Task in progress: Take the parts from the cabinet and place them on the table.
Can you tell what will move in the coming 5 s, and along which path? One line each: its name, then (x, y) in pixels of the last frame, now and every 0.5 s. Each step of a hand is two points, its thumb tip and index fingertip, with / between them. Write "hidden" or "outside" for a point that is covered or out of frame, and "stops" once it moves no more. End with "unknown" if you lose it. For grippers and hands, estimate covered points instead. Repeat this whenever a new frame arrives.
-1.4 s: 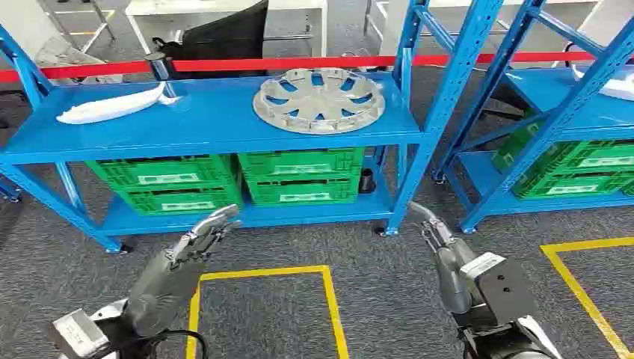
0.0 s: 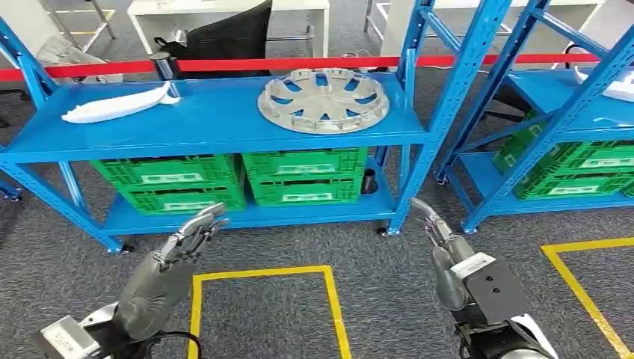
grey plastic hubcap: (323, 100) (330, 107) (336, 114) (339, 122) (348, 131) (350, 141) (355, 152) (359, 163) (357, 178) (373, 187) (361, 189)
black office chair: (222, 46) (226, 49) (229, 53) (227, 58) (231, 64) (230, 71) (232, 79) (234, 87) (229, 99) (244, 102) (232, 101)
left robot hand: (178, 257)/(224, 205) (175, 256)/(220, 204) (171, 255)/(216, 204) (173, 256)/(218, 204) (171, 258)/(217, 207) (174, 259)/(220, 207) (173, 259)/(219, 206) (167, 259)/(212, 206) (160, 263)/(204, 209) (161, 261)/(206, 206) (154, 259)/(198, 205)
right robot hand: (440, 251)/(412, 199) (439, 250)/(410, 198) (437, 248)/(409, 196) (439, 250)/(411, 198) (437, 250)/(409, 198) (446, 255)/(418, 201) (444, 256)/(419, 204) (437, 253)/(409, 200) (427, 252)/(396, 200) (425, 252)/(398, 199) (443, 239)/(444, 189)

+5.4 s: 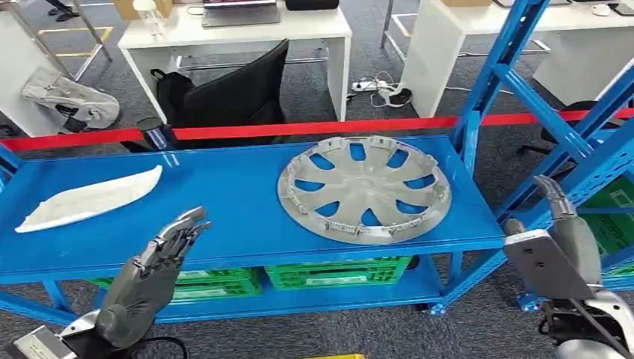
grey plastic hubcap: (365, 190) (365, 190) (365, 190) (365, 190) (365, 190) (365, 190) (365, 190) (366, 190) (378, 192) (392, 195) (406, 197)
left robot hand: (158, 262)/(204, 209) (162, 263)/(208, 210) (162, 260)/(206, 207) (159, 259)/(204, 205) (163, 256)/(208, 203) (167, 253)/(212, 201) stops
right robot hand: (511, 223)/(537, 177) (514, 208)/(558, 163) (482, 198)/(494, 149) (453, 207)/(452, 160) (426, 218)/(422, 176) (411, 220)/(409, 185) (395, 226)/(394, 193) (378, 234)/(373, 202) (378, 237)/(374, 209) (382, 238)/(380, 215) (386, 239)/(386, 222)

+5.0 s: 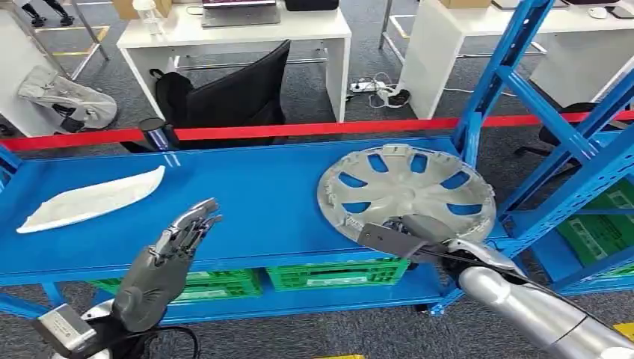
grey plastic hubcap: (406, 197) (415, 198) (419, 196) (409, 187) (388, 165) (351, 149) (329, 168) (308, 187) (296, 209) (289, 234) (289, 238)
left robot hand: (170, 253)/(215, 200) (172, 255)/(217, 202) (171, 255)/(215, 202) (169, 254)/(212, 201) (169, 253)/(213, 199) (171, 255)/(216, 201) (158, 260)/(194, 199) (144, 266)/(173, 197) (144, 282)/(162, 196) (153, 306)/(157, 195) (120, 318)/(160, 195)
right robot hand: (386, 239)/(386, 222) (394, 237)/(394, 218) (399, 232)/(399, 212) (395, 214)/(395, 194) (386, 178)/(388, 157) (366, 158)/(365, 142) (374, 177)/(370, 163) (383, 197)/(376, 184) (384, 224)/(374, 212) (380, 257)/(368, 245) (379, 263)/(368, 250)

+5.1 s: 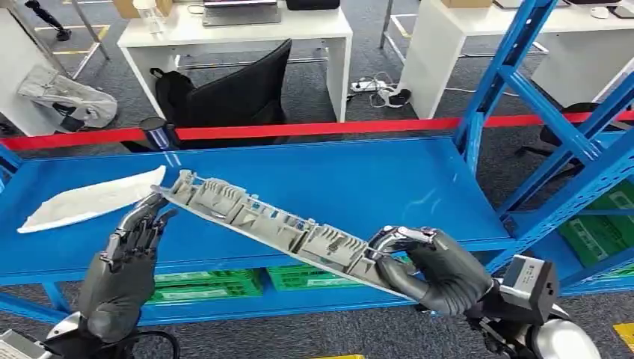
grey plastic hubcap: (289, 238) (346, 211) (324, 226) (303, 242) (290, 253) (287, 256) (287, 256) (287, 255) (287, 254) (287, 252) (290, 249)
left robot hand: (112, 320)/(160, 195) (87, 308)/(148, 193) (98, 296)/(131, 185) (109, 284)/(114, 177) (91, 277)/(103, 171) (55, 275)/(98, 171) (53, 282)/(96, 173) (48, 294)/(104, 179) (46, 303)/(114, 184) (51, 305)/(125, 186) (54, 306)/(128, 188)
right robot hand: (379, 263)/(369, 249) (428, 247)/(419, 232) (413, 257)/(402, 244) (397, 267)/(386, 255) (385, 274)/(373, 263) (384, 278)/(372, 266) (389, 280)/(377, 268) (390, 279)/(378, 266) stops

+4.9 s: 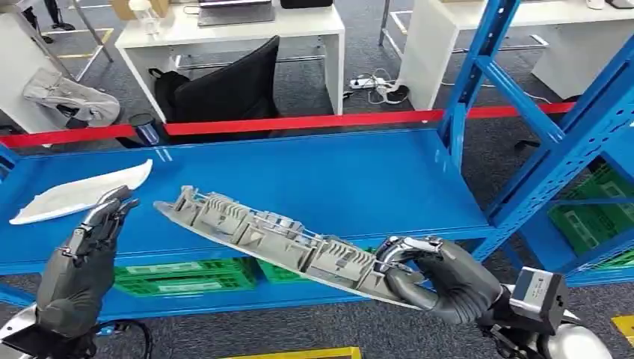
grey plastic hubcap: (290, 249) (288, 250) (285, 251) (278, 251) (277, 249) (288, 239) (313, 213) (331, 199) (323, 206) (316, 212) (312, 216)
black office chair: (227, 97) (232, 87) (237, 75) (240, 63) (241, 59) (238, 59) (238, 59) (238, 59) (228, 62) (218, 65) (209, 67)
left robot hand: (54, 305)/(128, 187) (57, 307)/(131, 189) (58, 307)/(130, 189) (59, 308)/(128, 189) (62, 313)/(129, 192) (62, 315)/(129, 194) (62, 313)/(127, 192) (65, 311)/(132, 193) (69, 309)/(131, 191) (72, 306)/(130, 188) (118, 282)/(156, 202)
right robot hand: (388, 275)/(376, 263) (387, 276)/(375, 264) (385, 276)/(373, 264) (381, 275)/(369, 263) (376, 272)/(363, 260) (376, 265)/(364, 253) (388, 245)/(381, 231) (400, 232)/(395, 218) (396, 239)/(391, 225) (392, 246)/(386, 232) (391, 249)/(384, 235)
human hand on the left: outside outside outside outside outside outside outside (121, 74)/(115, 87) (198, 52)/(191, 63) (275, 30)/(266, 39) (264, 32)/(254, 42)
human hand on the right: outside outside outside outside outside outside outside (125, 6)/(133, 13) (215, 5)/(222, 13) (305, 5)/(311, 14) outside

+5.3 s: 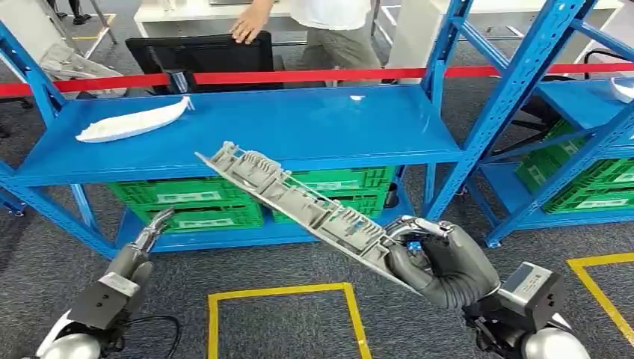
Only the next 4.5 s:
grey plastic hubcap: (310, 218) (306, 219) (289, 227) (255, 242) (237, 244) (229, 243) (226, 244) (227, 247) stops
black office chair: (204, 67) (204, 67) (204, 67) (207, 67) (225, 65) (267, 63) (342, 63) (412, 66) (495, 80) (581, 97)
left robot hand: (146, 268)/(172, 210) (170, 296)/(188, 250) (188, 326)/(202, 287) (193, 353)/(209, 313) outside outside outside outside outside outside
right robot hand: (390, 251)/(382, 237) (388, 253)/(380, 239) (374, 258)/(365, 244) (344, 266)/(332, 253) (325, 266)/(313, 253) (319, 264)/(307, 251) (320, 266)/(308, 253) (321, 271)/(309, 258) (318, 272)/(306, 259) (315, 272)/(303, 259)
human hand on the left: (258, 34)/(247, 44) (373, 23)/(367, 32) (443, 17)/(439, 25) outside (445, 5)/(441, 12) outside (429, 22)/(420, 27) (484, 47)/(477, 58) outside outside

